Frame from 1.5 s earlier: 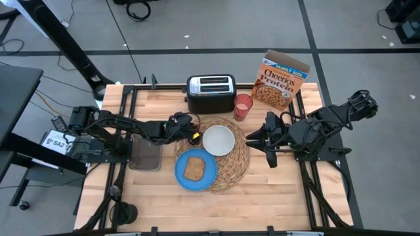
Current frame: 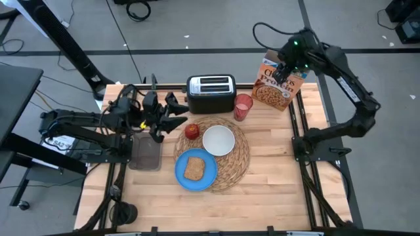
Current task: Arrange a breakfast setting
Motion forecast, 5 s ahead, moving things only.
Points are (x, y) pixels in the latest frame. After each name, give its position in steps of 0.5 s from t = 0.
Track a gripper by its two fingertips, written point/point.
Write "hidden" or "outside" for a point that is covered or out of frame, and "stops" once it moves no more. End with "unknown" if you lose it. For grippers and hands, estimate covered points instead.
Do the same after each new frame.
orange Cheerios cereal box: (280, 81) (285, 87) (291, 92) (282, 101) (276, 113) (278, 149) (270, 179) (253, 172) (251, 170) (249, 167) (249, 167)
robot's left gripper: (190, 110)/(187, 119) (193, 118)/(189, 128) (195, 110)/(193, 119) (197, 110)/(196, 119) (199, 131)/(196, 141) (200, 140)/(198, 150) (219, 150)/(216, 166) (225, 159)/(224, 175) (226, 165)/(223, 181) (233, 162)/(230, 178) (232, 164)/(231, 177)
robot's right gripper: (275, 69)/(282, 63) (275, 80)/(278, 77) (286, 83)/(286, 83) (281, 89)/(281, 89) (272, 105)/(272, 105) (274, 140)/(274, 140) (274, 176)/(274, 176) (265, 174)/(265, 174) (257, 172)/(257, 172) (254, 168)/(254, 168) (253, 169)/(253, 169)

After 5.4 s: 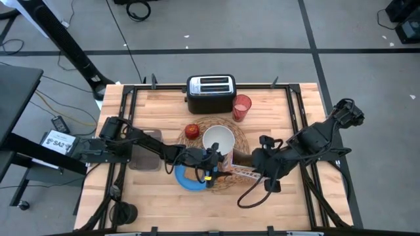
orange Cheerios cereal box: (250, 167) (254, 159) (238, 138) (222, 117) (221, 115) (222, 113) (231, 110) (245, 117) (253, 124) (260, 131) (266, 137)
robot's left gripper: (232, 164)/(231, 174) (238, 157)/(237, 168) (214, 121)/(215, 133) (212, 123)/(213, 136) (210, 121)/(212, 134) (210, 118)/(212, 132) (198, 117)/(202, 136) (162, 109)/(167, 122) (160, 103)/(167, 114) (160, 103)/(167, 114) (159, 106)/(166, 116)
robot's right gripper: (253, 172)/(253, 167) (270, 132)/(270, 118) (301, 100)/(299, 80) (273, 124)/(271, 101) (246, 134)/(243, 113) (242, 129)/(240, 113) (255, 120)/(254, 106) (265, 132)/(265, 120) (275, 141)/(275, 130) (278, 144)/(279, 133) (277, 140)/(278, 129)

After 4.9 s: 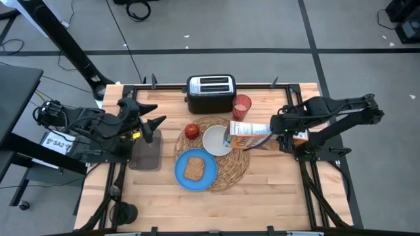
orange Cheerios cereal box: (266, 136) (264, 137) (261, 138) (261, 140) (260, 142) (258, 143) (258, 144) (256, 144) (257, 144) (259, 146) (262, 147)
robot's left gripper: (159, 106)/(166, 116) (168, 115)/(175, 126) (190, 124)/(197, 135) (194, 123)/(202, 134) (194, 123)/(202, 134) (194, 123)/(202, 134) (196, 123)/(203, 135) (193, 119)/(200, 132) (192, 119)/(199, 132) (188, 113)/(196, 125) (178, 98)/(186, 109)
robot's right gripper: (277, 141)/(278, 130) (274, 140)/(275, 129) (272, 142)/(274, 132) (270, 144)/(274, 137) (268, 144)/(275, 139) (263, 143)/(271, 141) (262, 143)/(271, 142) (259, 141)/(267, 141) (262, 146)/(267, 144) (272, 150)/(275, 145) (281, 152)/(281, 144)

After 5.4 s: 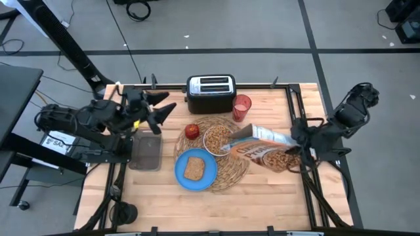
orange Cheerios cereal box: (264, 148) (261, 126) (267, 91) (277, 68) (279, 79) (275, 78) (277, 82) (278, 85) stops
robot's left gripper: (171, 93)/(176, 104) (165, 84)/(170, 93) (165, 82)/(170, 91) (166, 87)/(170, 97) (166, 90)/(170, 100) (167, 92)/(172, 102) (172, 102)/(176, 113) (173, 106)/(177, 118) (179, 112)/(184, 124) (180, 113)/(184, 124) (184, 122)/(187, 132)
robot's right gripper: (285, 154)/(284, 146) (277, 146)/(276, 138) (272, 104)/(274, 98) (276, 88)/(282, 86) (278, 98)/(284, 98) (272, 99)/(281, 97) (273, 104)/(285, 101) (279, 108)/(292, 104) (282, 108)/(293, 102) (283, 109)/(294, 102) (290, 117)/(293, 110)

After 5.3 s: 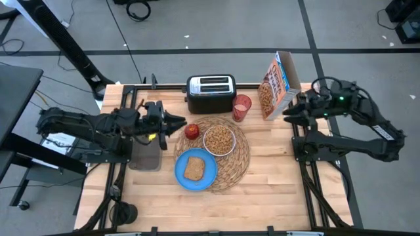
robot's left gripper: (187, 119)/(187, 123) (183, 106)/(183, 108) (193, 119)/(193, 120) (195, 126)/(195, 127) (194, 137)/(194, 138) (193, 143)/(193, 144) stops
robot's right gripper: (282, 119)/(281, 114) (262, 128)/(260, 126) (247, 153)/(246, 151) (232, 162)/(231, 155) (227, 158)/(226, 151) (226, 156)/(226, 154) (227, 155)/(227, 155) (231, 149)/(231, 149) (231, 151)/(230, 151) (229, 152)/(228, 151) (231, 159)/(231, 158)

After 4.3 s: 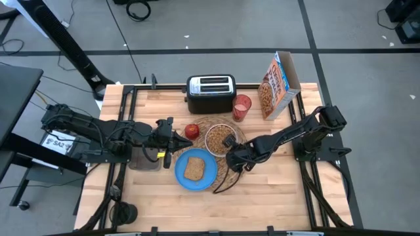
robot's left gripper: (193, 143)/(193, 144) (193, 143)/(193, 144) (193, 143)/(193, 144) (193, 142)/(193, 143) (195, 134)/(195, 135) (188, 117)/(188, 117) (165, 113)/(165, 113) (158, 121)/(158, 122) (151, 122)/(151, 123) (161, 133)/(161, 133) (163, 133)/(163, 134)
robot's right gripper: (230, 152)/(230, 152) (231, 158)/(231, 157) (230, 155)/(230, 154) (228, 157)/(226, 154) (225, 155)/(222, 148) (232, 136)/(232, 135) (244, 136)/(244, 134) (246, 134)/(246, 132) (258, 135)/(258, 134) stops

